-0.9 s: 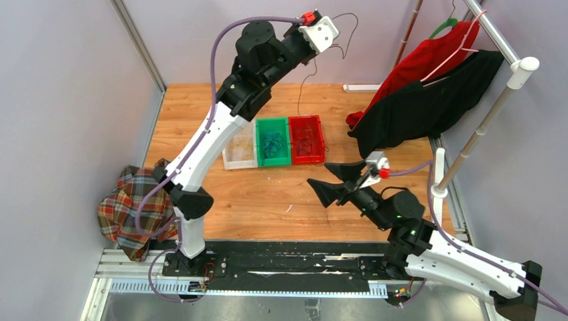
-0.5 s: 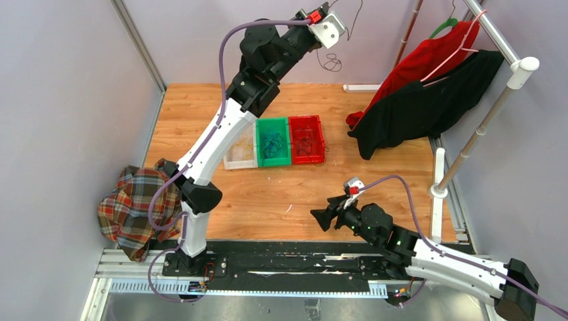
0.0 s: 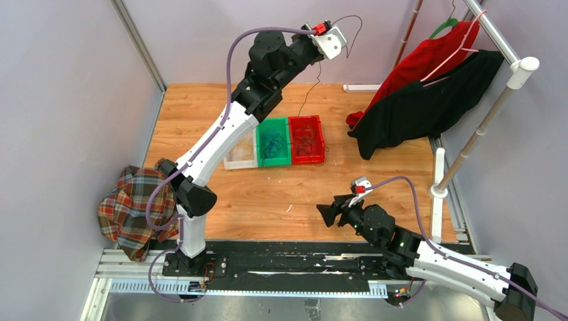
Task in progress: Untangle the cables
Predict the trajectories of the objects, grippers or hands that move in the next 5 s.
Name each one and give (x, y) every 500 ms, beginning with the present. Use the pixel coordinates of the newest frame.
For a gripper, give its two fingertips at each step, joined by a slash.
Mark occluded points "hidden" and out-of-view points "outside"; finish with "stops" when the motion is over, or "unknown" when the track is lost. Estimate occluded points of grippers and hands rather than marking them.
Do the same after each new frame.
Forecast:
thin dark cable: (330, 59) (334, 60) (338, 62) (333, 84) (324, 114) (321, 132) (320, 140) (319, 144) (318, 146) stops
robot's left gripper: (330, 23)/(330, 23) (323, 62)/(323, 62) (331, 31)/(331, 31) (333, 42)/(333, 42) (326, 70)/(326, 70) (313, 89)/(313, 89) (316, 123)/(316, 123) (301, 129)/(301, 129) (300, 123)/(306, 145) (260, 80)/(278, 102) (205, 162)/(226, 169)
robot's right gripper: (318, 204)/(334, 196) (325, 200)/(341, 194) (331, 198)/(347, 192) (331, 198)/(347, 193) (332, 199)/(348, 193) (333, 199)/(349, 194) (333, 198)/(350, 192) (335, 198)/(352, 194) (337, 190)/(358, 187) (360, 166)/(383, 168) (398, 172)/(420, 182)

